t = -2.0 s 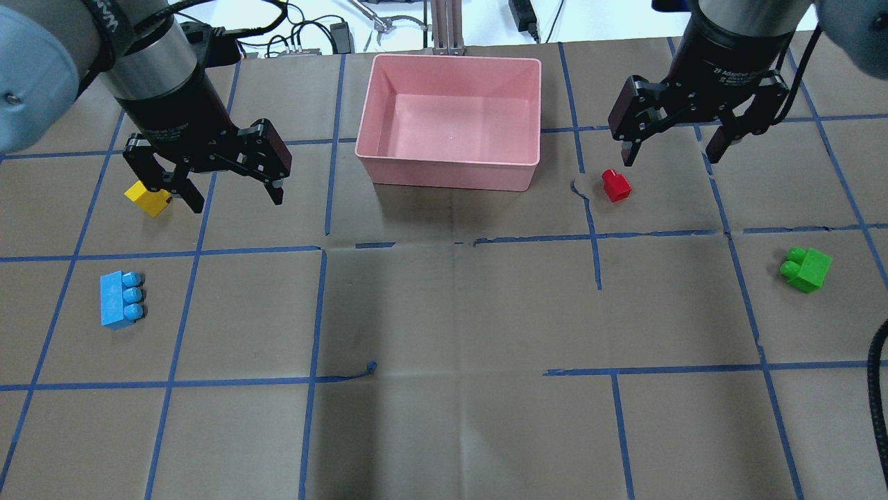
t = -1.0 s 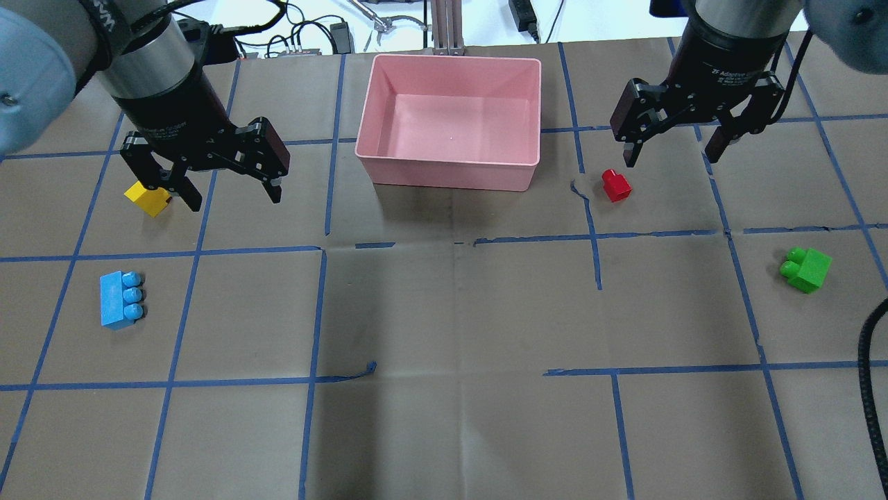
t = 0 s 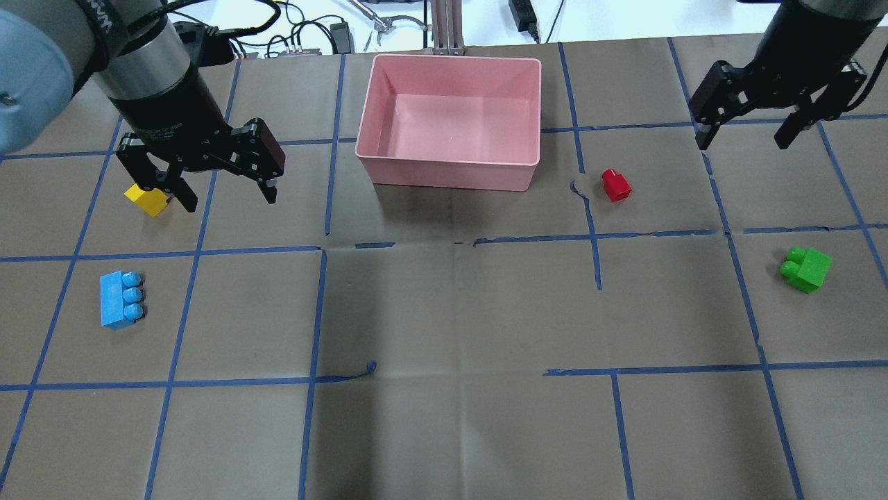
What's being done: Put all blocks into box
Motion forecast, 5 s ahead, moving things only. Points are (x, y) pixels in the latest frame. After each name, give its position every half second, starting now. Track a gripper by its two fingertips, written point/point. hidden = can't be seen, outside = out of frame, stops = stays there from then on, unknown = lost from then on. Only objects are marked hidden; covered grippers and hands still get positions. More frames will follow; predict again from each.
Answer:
robot's left gripper: (197, 206)/(269, 198) (141, 213)/(211, 200) (58, 245)/(119, 224) (54, 266)/(107, 243) (68, 269)/(118, 247) (78, 270)/(126, 250) (91, 282)/(138, 261) (100, 295)/(147, 275) (102, 299)/(149, 279) (106, 300)/(148, 282) (105, 300)/(136, 285)
robot's right gripper: (718, 143)/(790, 144) (804, 134)/(877, 134) (841, 143)/outside (834, 165)/outside (814, 206)/(876, 227) (799, 241)/(856, 265) (792, 252)/(846, 276) (787, 257)/(841, 282) (786, 261)/(835, 284) (791, 265)/(826, 282) (796, 257)/(832, 274)

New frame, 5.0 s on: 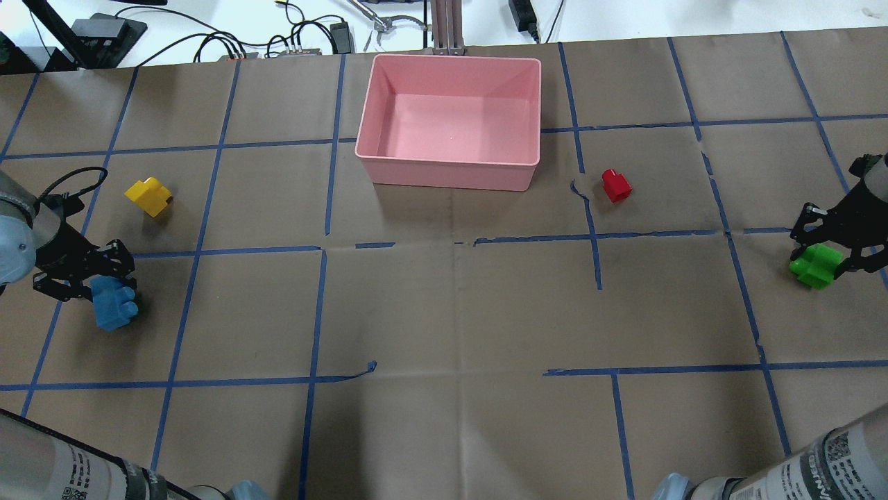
blue toy block: (114, 301) (138, 253) (220, 187) (330, 131) (440, 75) (442, 93) (445, 112) stops
green toy block: (816, 264) (827, 211) (801, 159) (751, 136) (702, 114) (691, 107) (681, 101) (652, 114) (615, 136) (674, 142) (694, 144)
robot's left gripper: (105, 300)/(136, 285) (120, 259)/(150, 242) (212, 176)/(239, 155) (346, 114)/(368, 87) (416, 83)/(434, 54) (420, 86)/(439, 56) (397, 99)/(427, 65) (287, 113)/(335, 97) (178, 140)/(228, 148) (119, 172)/(160, 193) (114, 176)/(150, 198)
robot's right gripper: (796, 257)/(832, 274) (809, 206)/(846, 222) (776, 141)/(817, 151) (698, 117)/(739, 122) (679, 117)/(720, 120) (678, 117)/(718, 119) (669, 110)/(709, 113) (611, 69)/(648, 71) (526, 68)/(548, 69) (493, 82)/(513, 82) (493, 81)/(519, 81)

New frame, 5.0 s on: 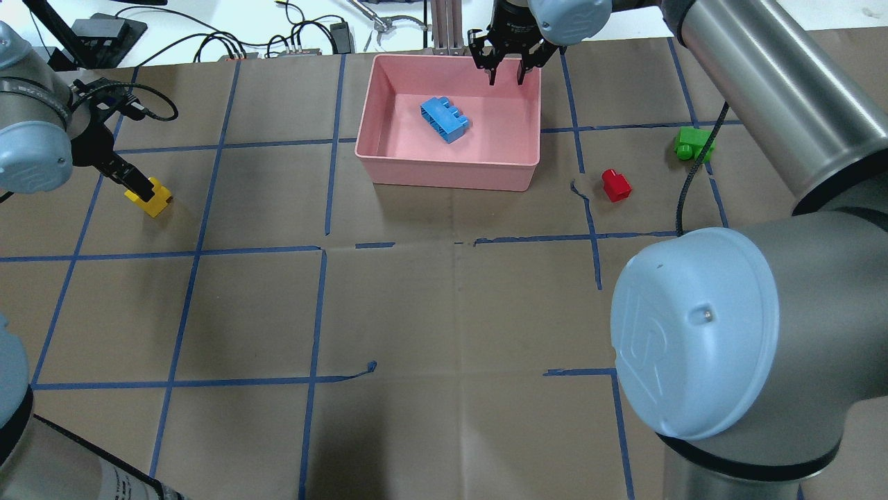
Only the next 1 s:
robot's left gripper: (114, 176)/(150, 198) (144, 168)/(187, 181) (201, 151)/(251, 154)
robot's right gripper: (493, 81)/(519, 81) (512, 67)/(565, 68) (558, 74)/(620, 78)

